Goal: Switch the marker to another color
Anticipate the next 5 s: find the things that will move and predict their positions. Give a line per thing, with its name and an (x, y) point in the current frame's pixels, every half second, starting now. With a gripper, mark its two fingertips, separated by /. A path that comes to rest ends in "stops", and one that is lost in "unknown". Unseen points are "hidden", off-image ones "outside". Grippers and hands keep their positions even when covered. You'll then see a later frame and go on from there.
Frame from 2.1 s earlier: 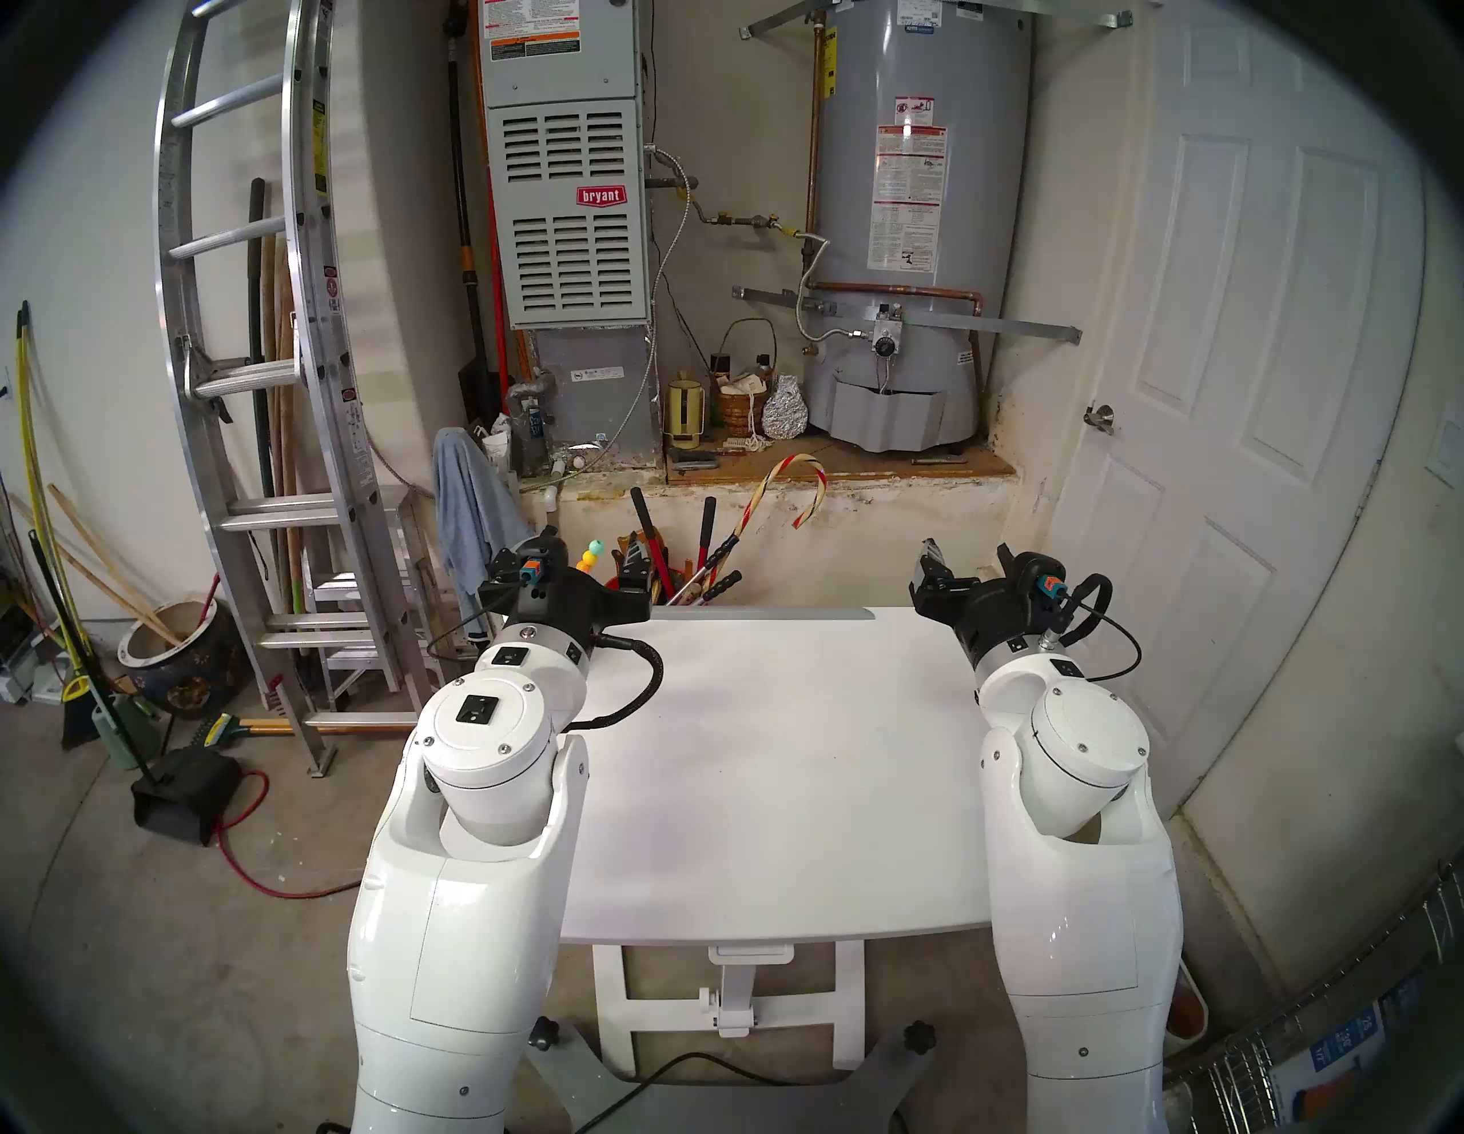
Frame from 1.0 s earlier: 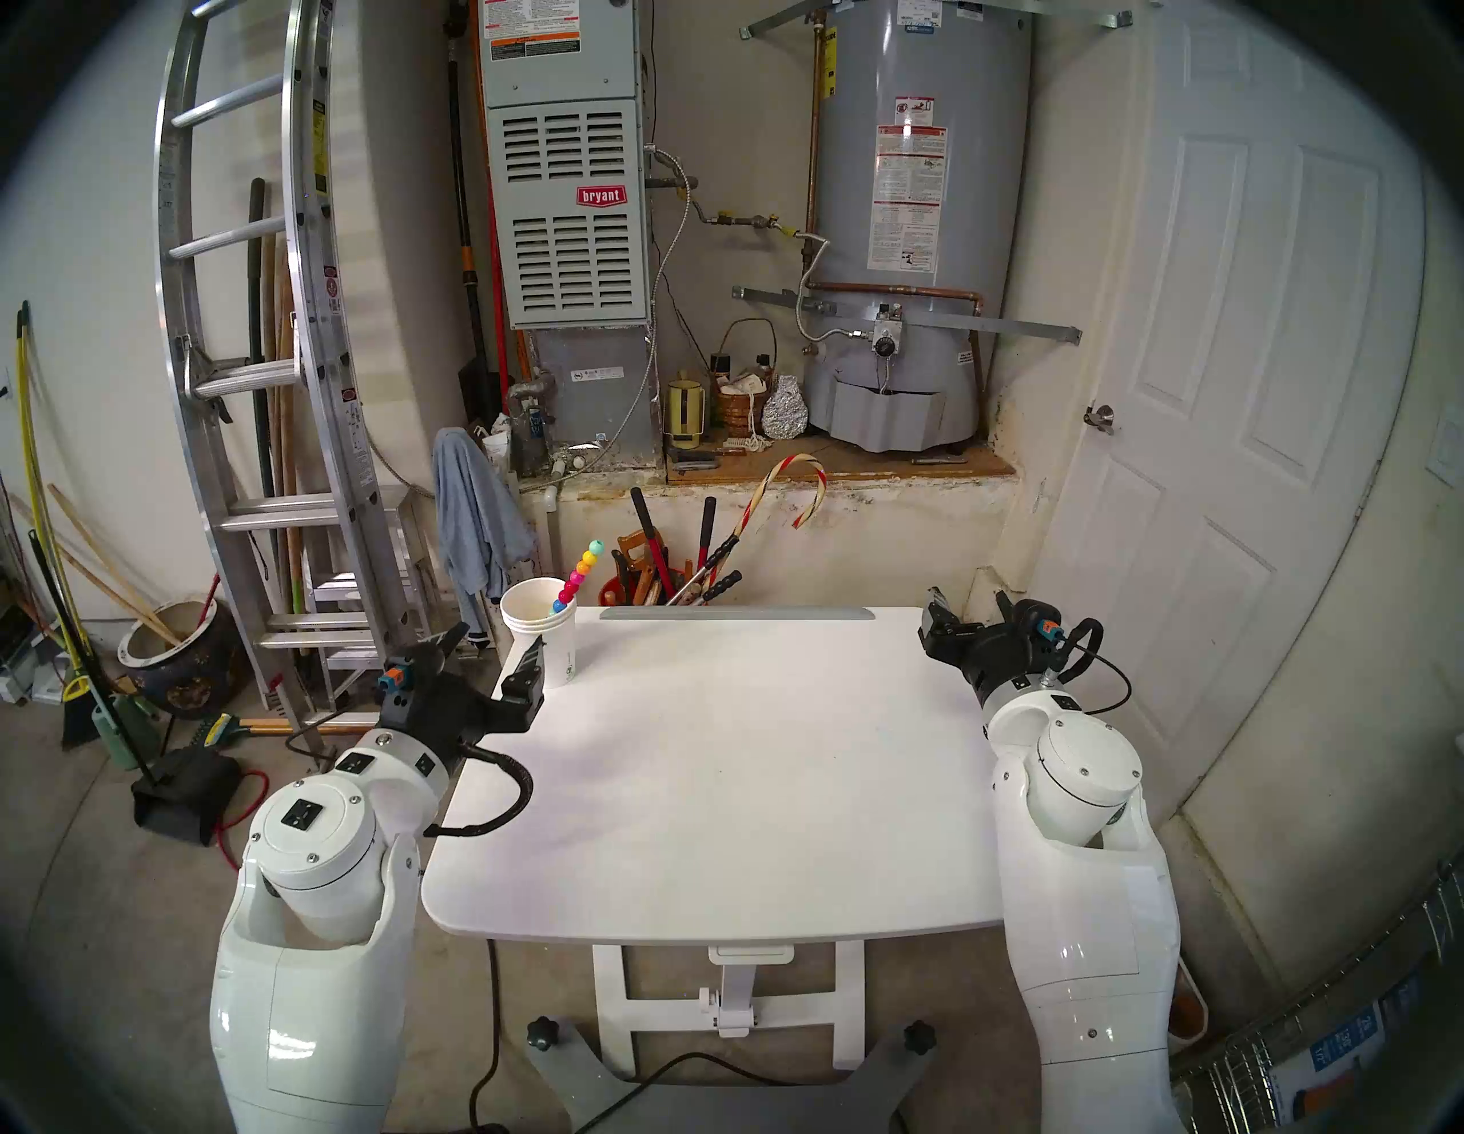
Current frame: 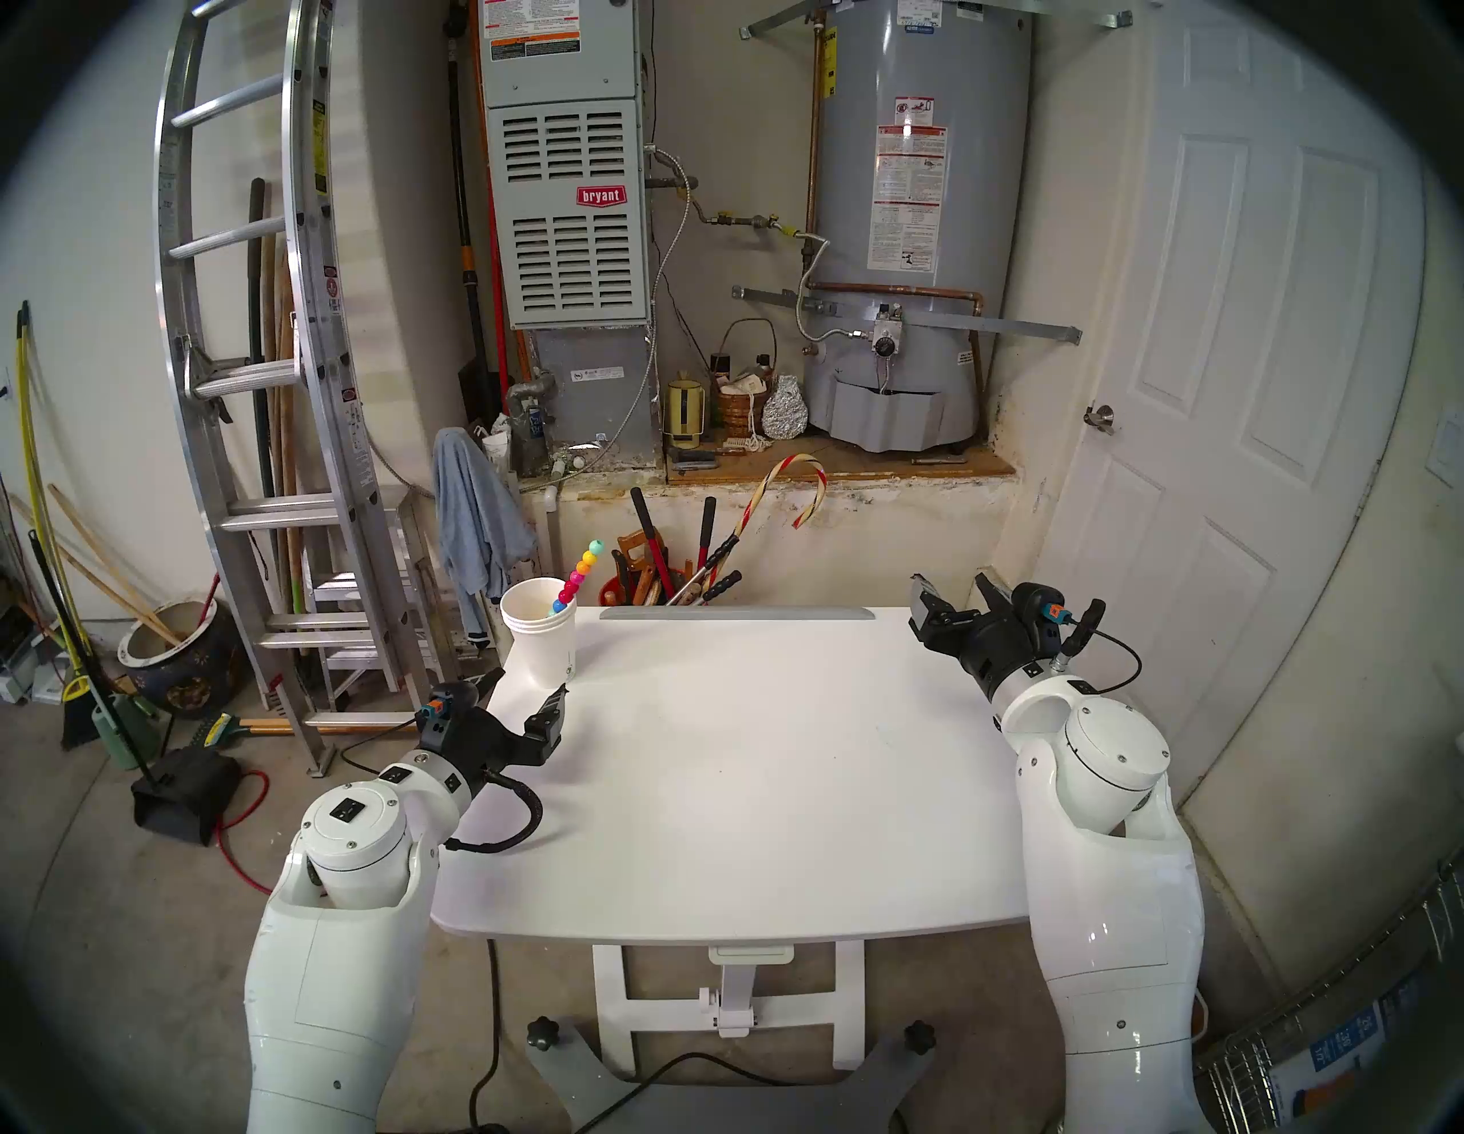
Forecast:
white paper cup: (542, 629) (545, 627) (549, 625) (552, 621) (554, 619) (554, 616) (556, 611) (562, 614) (581, 620) (611, 615) (628, 613)
beaded marker section with pink tip: (554, 615) (555, 614) (556, 613) (557, 613) (558, 612) (559, 609) (563, 602) (566, 607) (583, 615) (613, 610) (631, 608)
beaded marker section with green end: (586, 565) (588, 565) (587, 567) (582, 570) (579, 571) (582, 567) (585, 559) (586, 567) (597, 576) (629, 574) (651, 572)
robot's left gripper: (502, 672)/(561, 686) (520, 663)/(577, 674) (529, 643)/(585, 652) (529, 635)/(584, 644) (525, 625)/(580, 633) (531, 619)/(584, 627) (542, 615)/(580, 621) (546, 620)/(579, 627) (570, 627)/(603, 634) (598, 623)/(631, 632) (617, 615)/(650, 626)
robot's right gripper: (977, 579)/(917, 575) (973, 580)/(914, 576) (979, 583)/(920, 579) (977, 583)/(919, 579) (972, 582)/(914, 579) (971, 582)/(913, 578) (968, 584)/(911, 580) (934, 577)/(875, 577) (844, 585)/(786, 592) (757, 613)/(698, 631) (723, 614)/(663, 637)

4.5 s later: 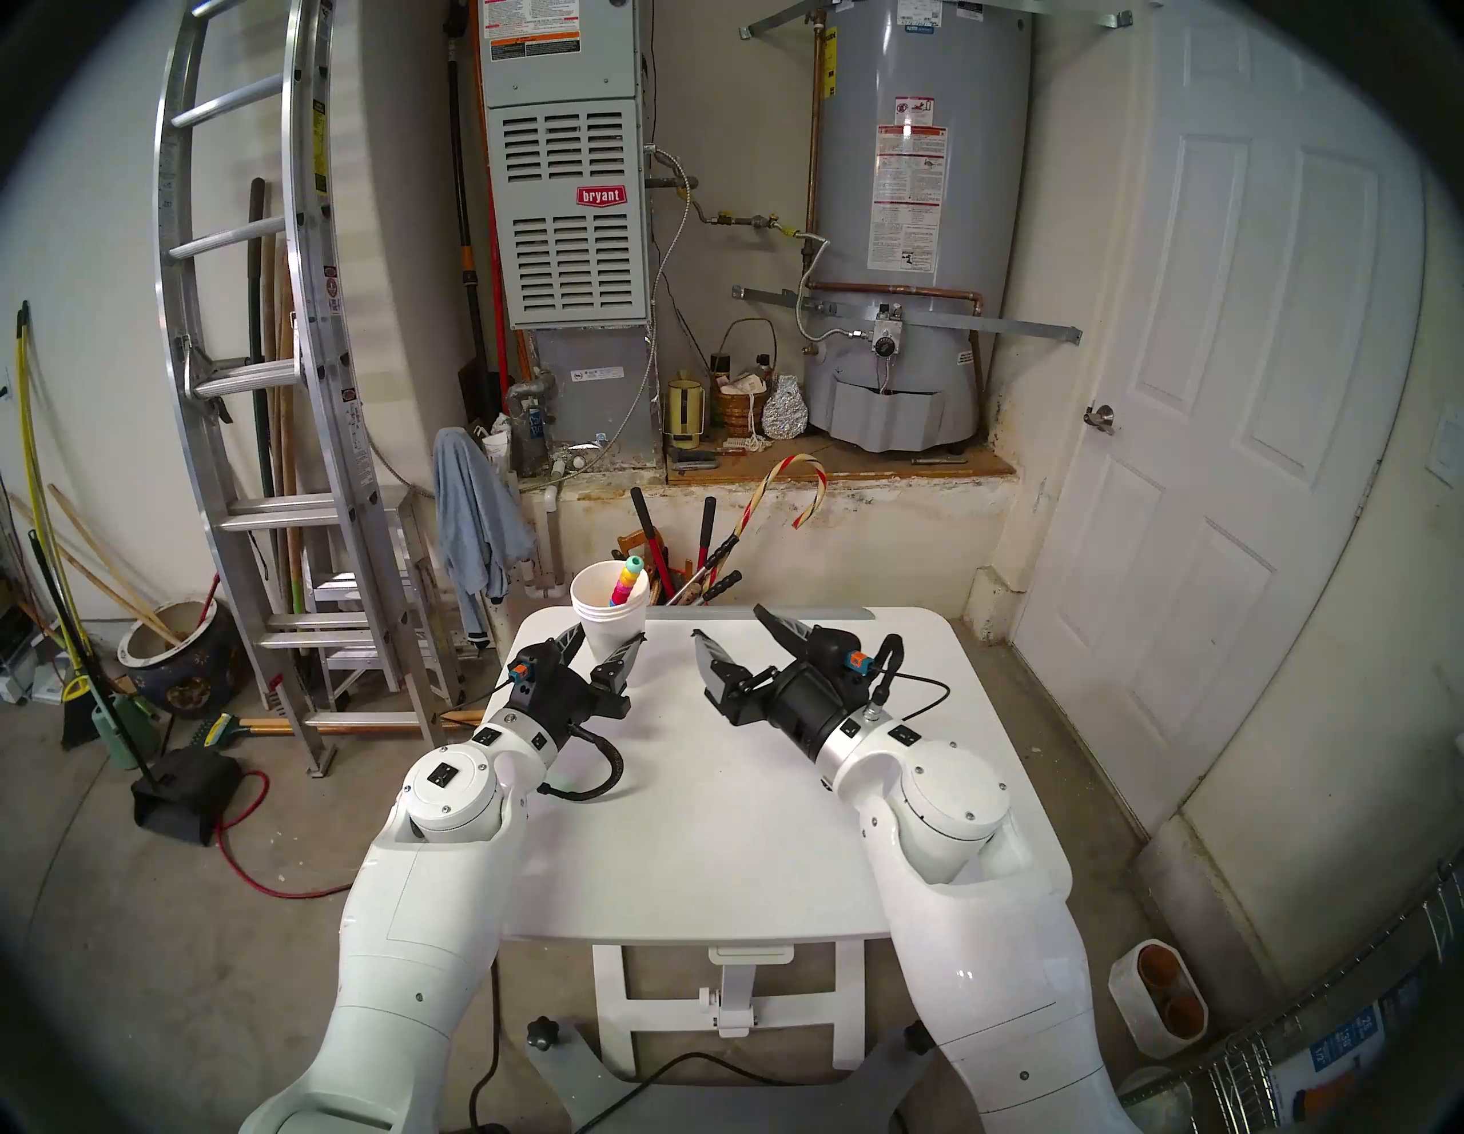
white paper cup: (611, 615) (628, 613) (645, 610) (653, 620) (664, 627) (676, 634) (683, 642) stops
beaded marker section with pink tip: (613, 610) (631, 608) (650, 606) (658, 613) (669, 620) (681, 627) (689, 635) stops
beaded marker section with green end: (629, 574) (651, 572) (673, 569) (682, 577) (694, 584) (706, 594) (714, 603) (723, 613) (723, 611) (727, 607) (731, 602)
robot's left gripper: (598, 623)/(631, 632) (617, 615)/(650, 626) (632, 618)/(665, 630) (637, 628)/(669, 639) (652, 630)/(684, 643) (664, 642)/(696, 656) (672, 654)/(704, 668) (677, 653)/(709, 668) stops
robot's right gripper: (757, 613)/(698, 631) (723, 614)/(663, 637) (712, 609)/(651, 640) (717, 587)/(653, 623) (722, 584)/(658, 620) (745, 575)/(680, 608) (760, 583)/(694, 619) (764, 582)/(697, 617) (747, 595)/(683, 628) (750, 583)/(685, 614) (727, 593)/(699, 607)

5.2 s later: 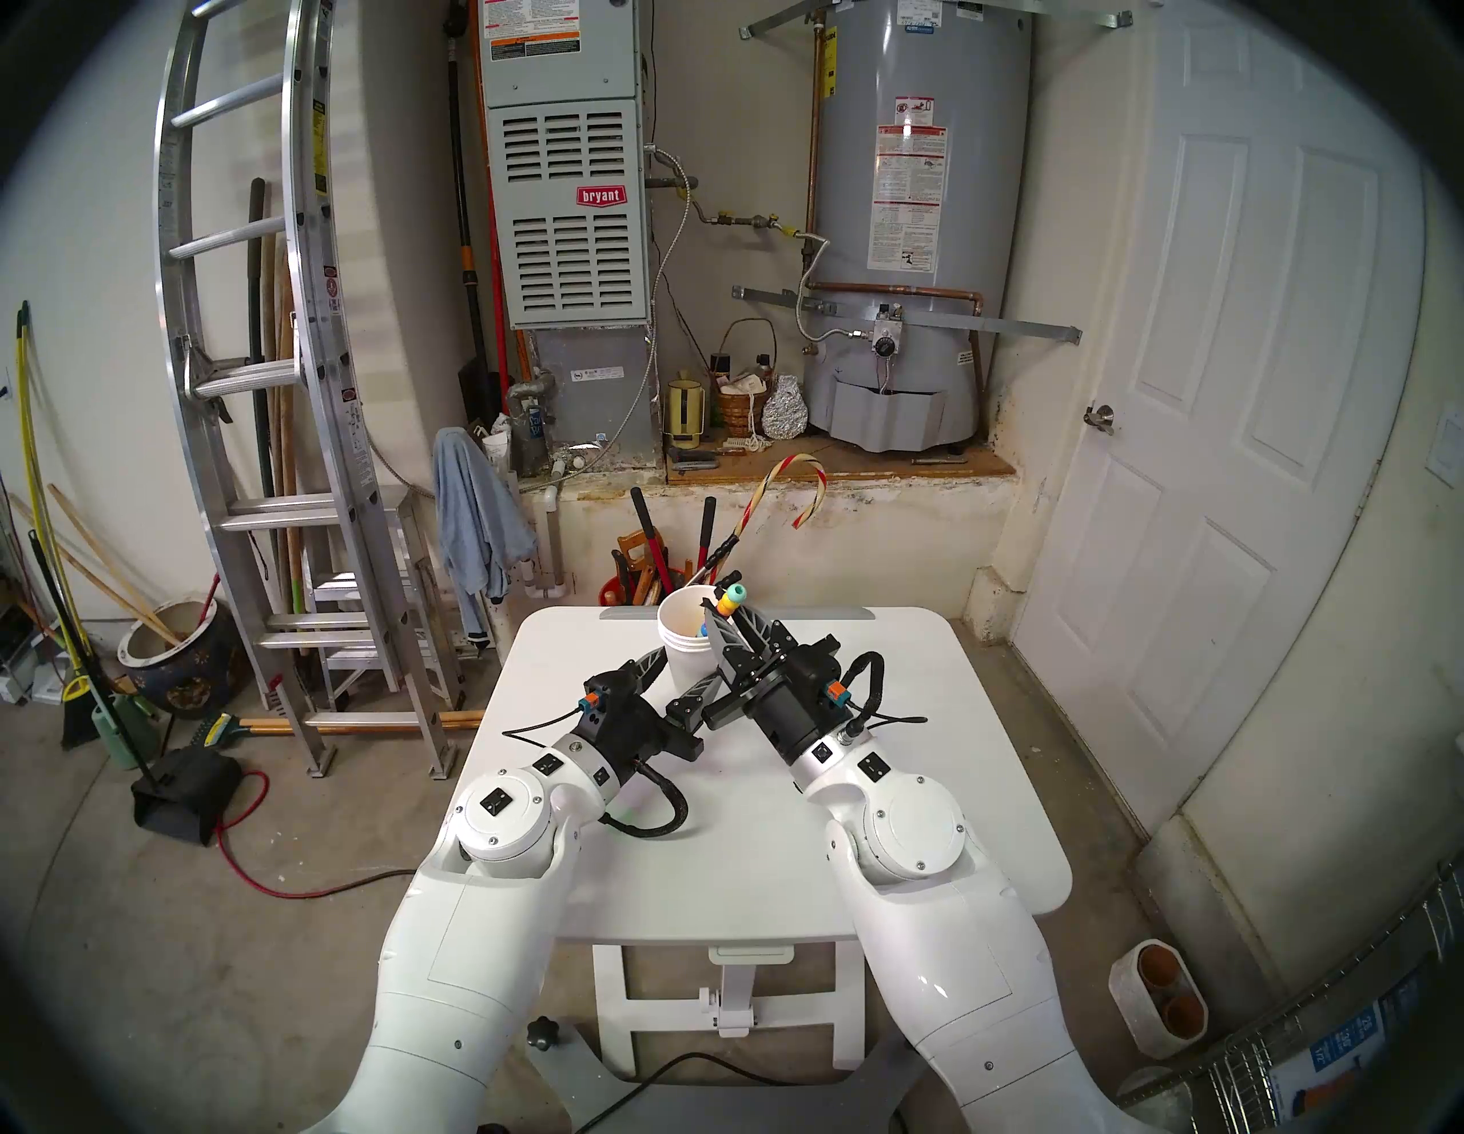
white paper cup: (695, 642) (693, 648) (688, 653) (684, 654) (683, 655) stops
beaded marker section with pink tip: (700, 633) (713, 628) (733, 612) (785, 590) (824, 580) (830, 584) (829, 586) (827, 588) (826, 588) (829, 587) (838, 579)
beaded marker section with green end: (730, 601) (750, 588) (782, 573) (845, 552) (891, 541) (899, 544) (898, 545) (895, 547) (892, 549) (896, 545) (906, 536)
robot's left gripper: (684, 649)/(716, 665) (682, 656)/(715, 672) (670, 658)/(701, 675) (665, 659)/(696, 676) (665, 659)/(696, 676) (665, 662)/(696, 680) (657, 661)/(692, 680) (644, 660)/(695, 687) (634, 660)/(686, 690) (605, 660)/(659, 694) (575, 624)/(633, 662)
robot's right gripper: (723, 594)/(700, 605) (727, 589)/(719, 592) (768, 564)/(761, 567) (836, 533)/(830, 534) (883, 531)/(877, 531) (883, 533)/(878, 534) (882, 535)/(877, 536) (879, 537)/(874, 538) (876, 538)/(871, 539) (885, 540)/(880, 541) (904, 534)/(899, 534)

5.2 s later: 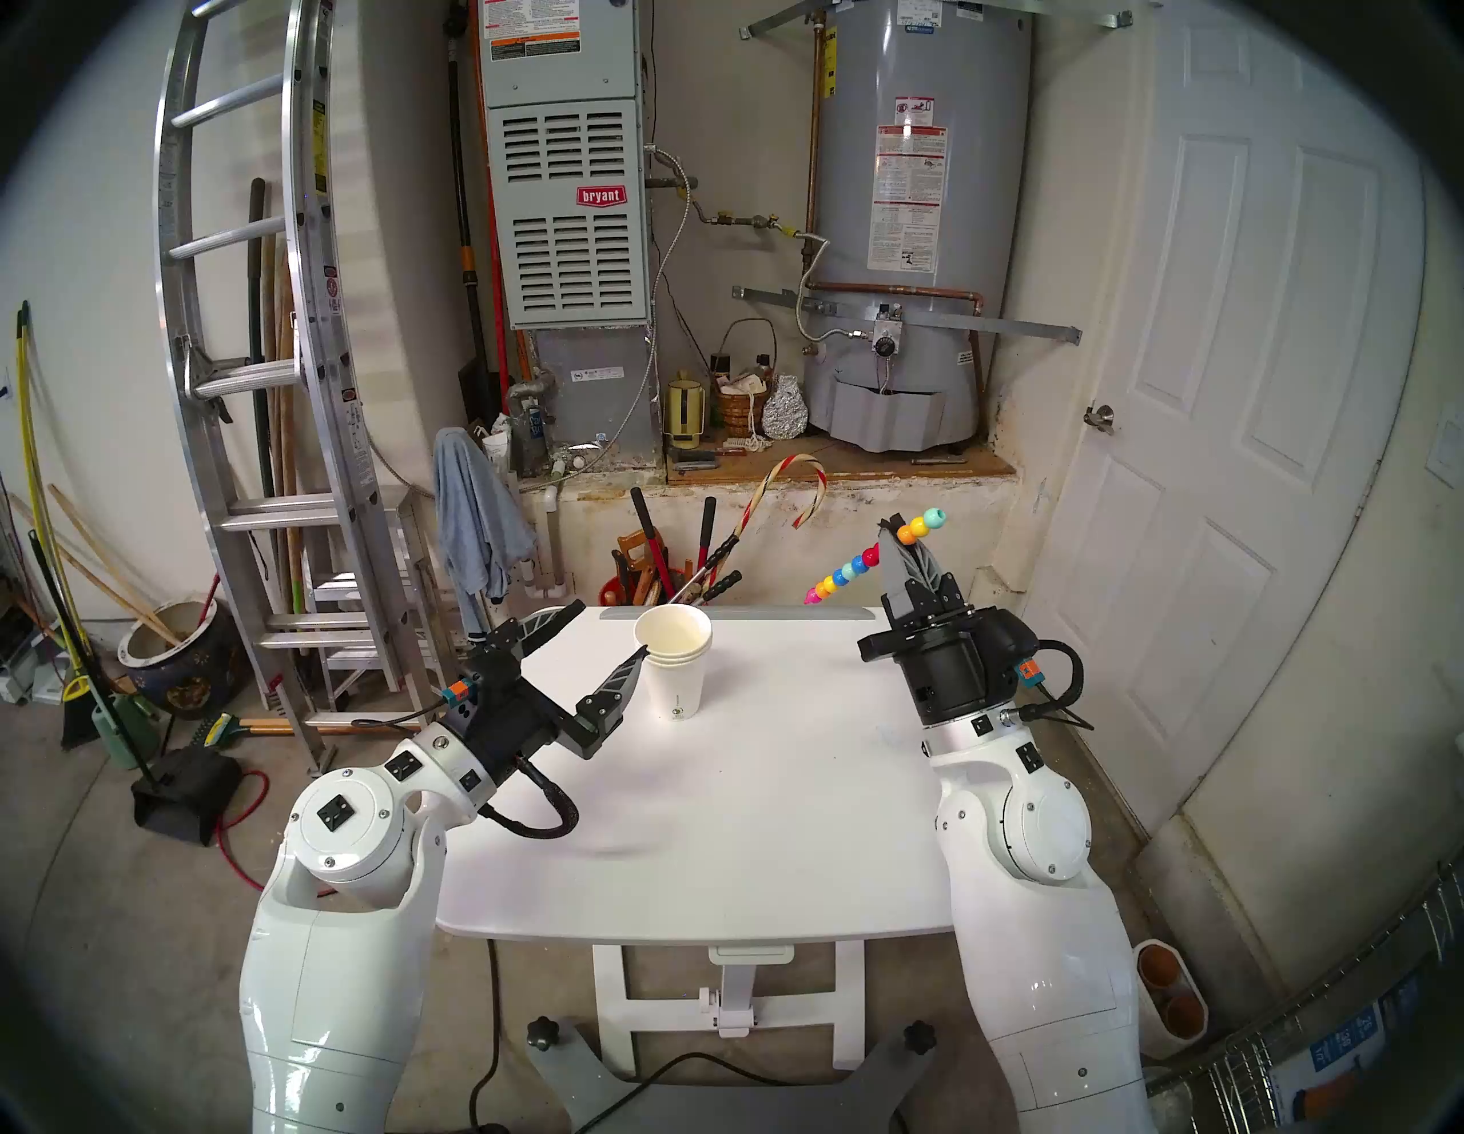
beaded marker section with pink tip: (842, 576) (788, 570) (735, 564) (682, 558) (679, 542) (679, 551) (679, 557) (678, 563) (677, 569) (660, 555) (643, 541)
beaded marker section with green end: (910, 533) (844, 517) (778, 502) (711, 487) (711, 471) (709, 482) (706, 487) (703, 492) (700, 496) (730, 479) (760, 462)
robot's left gripper: (581, 610)/(640, 649) (616, 588)/(676, 631) (625, 599)/(682, 640) (634, 581)/(689, 625) (653, 563)/(708, 606) (657, 536)/(714, 580) (664, 533)/(718, 575) (669, 529)/(718, 567) (683, 540)/(709, 560) (693, 542)/(704, 550) (685, 545)/(695, 553)
robot's right gripper: (895, 524)/(890, 525) (847, 514)/(841, 515) (753, 484)/(747, 486) (701, 480)/(695, 482) (700, 466)/(694, 468) (697, 478)/(691, 480) (691, 486)/(686, 488) (688, 491)/(683, 493) (690, 494)/(684, 496) (707, 488)/(702, 490) (766, 423)/(760, 424)

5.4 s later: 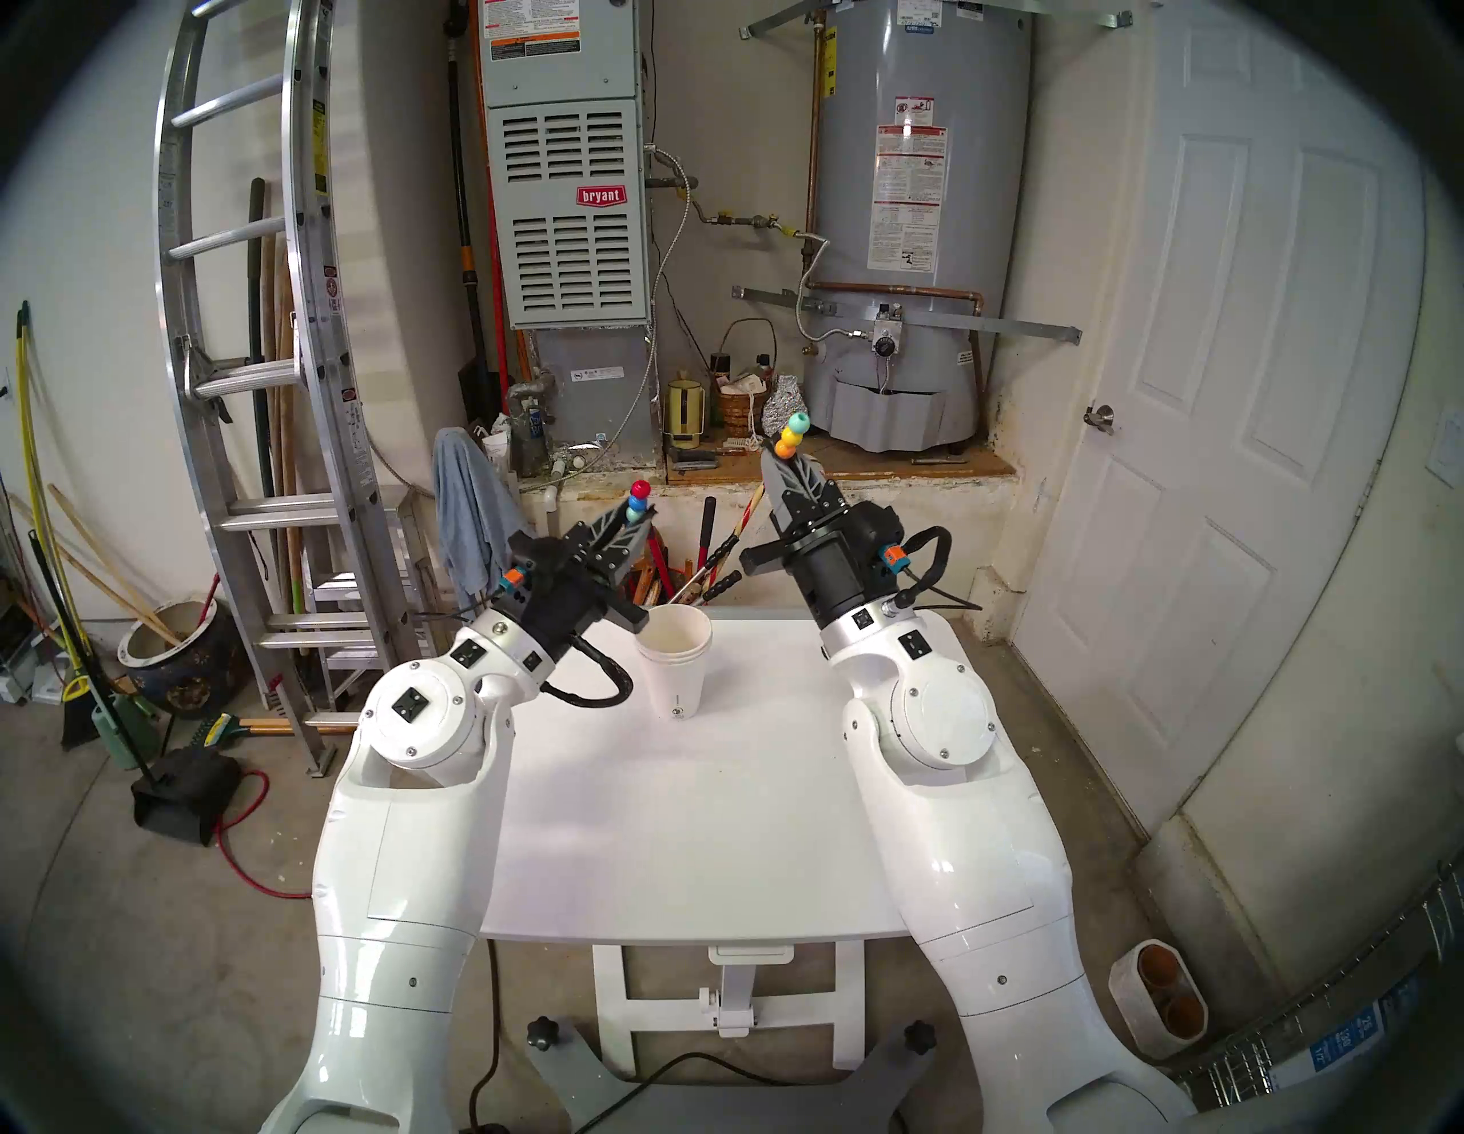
beaded marker section with pink tip: (629, 530) (586, 453) (606, 432) (627, 422) (637, 420) stops
beaded marker section with green end: (785, 448) (709, 505) (689, 519) (679, 517) stops
robot's left gripper: (639, 501)/(650, 507) (586, 425)/(599, 430) (606, 399)/(618, 402) (629, 389)/(641, 392) (641, 390)/(653, 393) stops
robot's right gripper: (775, 440)/(769, 442) (706, 497)/(701, 499) (683, 510)/(678, 512) (672, 507)/(668, 510) stops

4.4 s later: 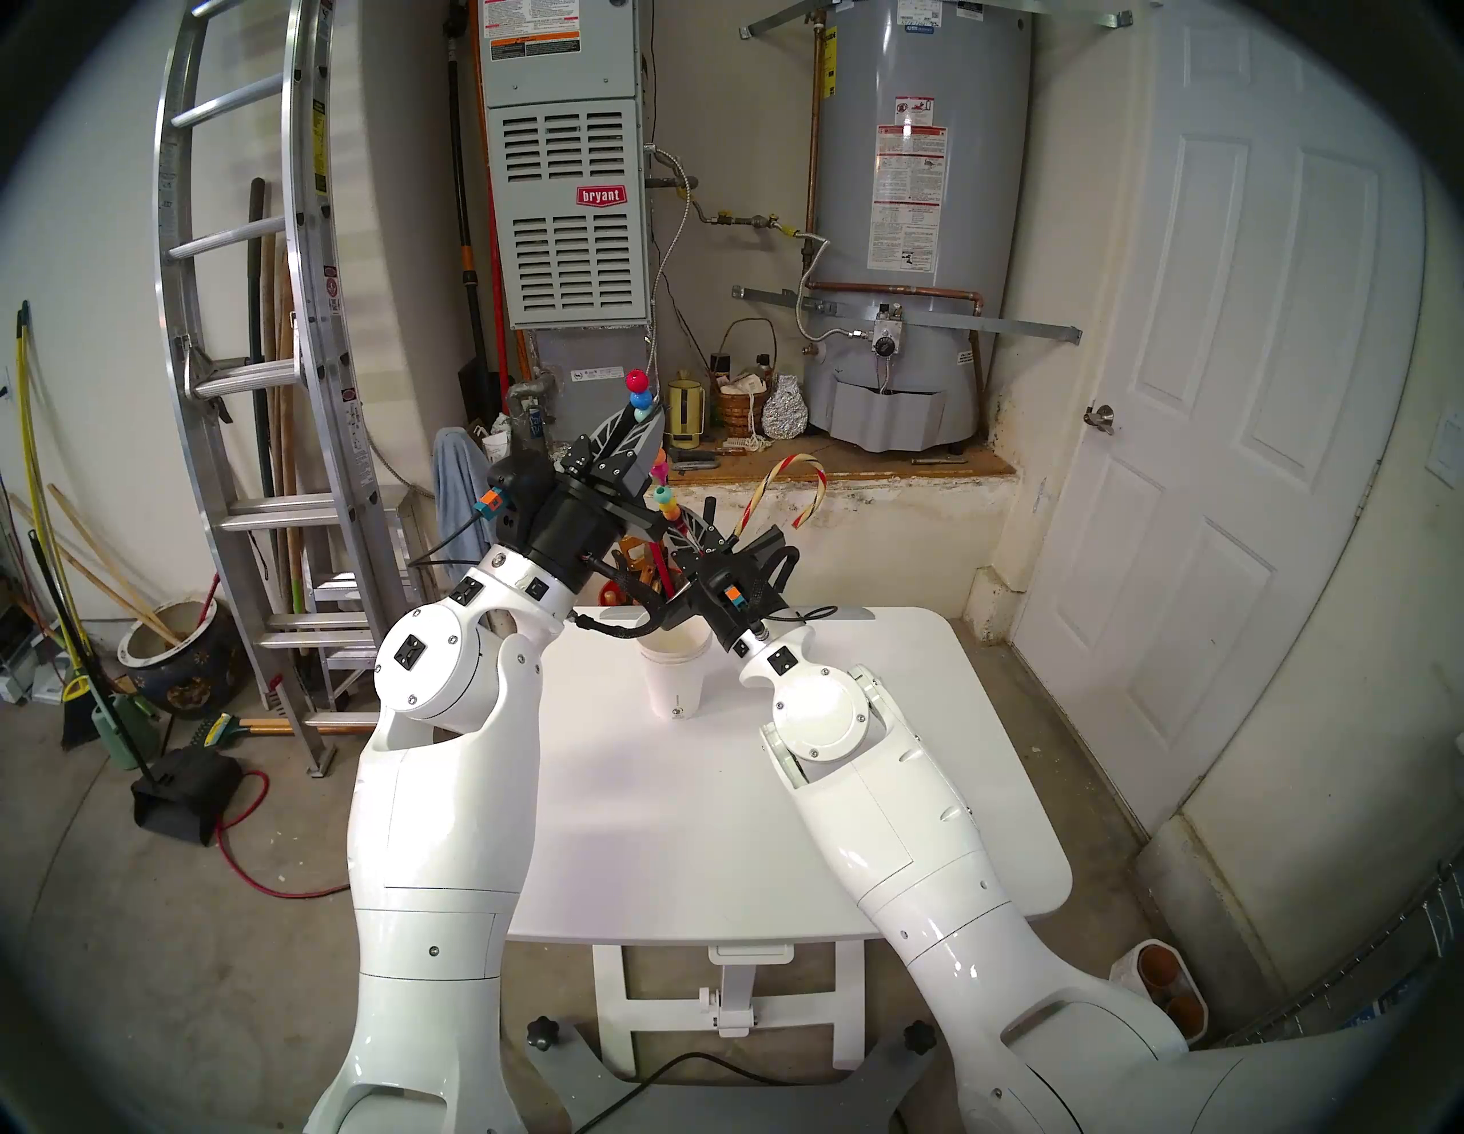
beaded marker section with pink tip: (650, 428) (644, 428) (643, 430) (643, 432) (645, 432) (645, 426) (656, 434) (654, 466) (656, 466) (655, 466) (640, 441)
robot's left gripper: (651, 398)/(662, 402) (646, 399)/(658, 402) (643, 400)/(655, 403) (644, 401)/(656, 404) (645, 402)/(657, 405) (646, 401)/(657, 404) (658, 409)/(670, 413) (655, 444)/(666, 448) (658, 443)/(670, 447) (657, 446)/(667, 449) (641, 418)/(651, 420)
robot's right gripper: (666, 504)/(662, 507) (666, 504)/(662, 507) (666, 503)/(662, 506) (664, 502)/(660, 505) (662, 502)/(658, 505) (667, 494)/(663, 496) (672, 500)/(667, 504) (683, 526)/(679, 529) (681, 528)/(677, 531) (693, 488)/(642, 520) (743, 481)/(677, 517)

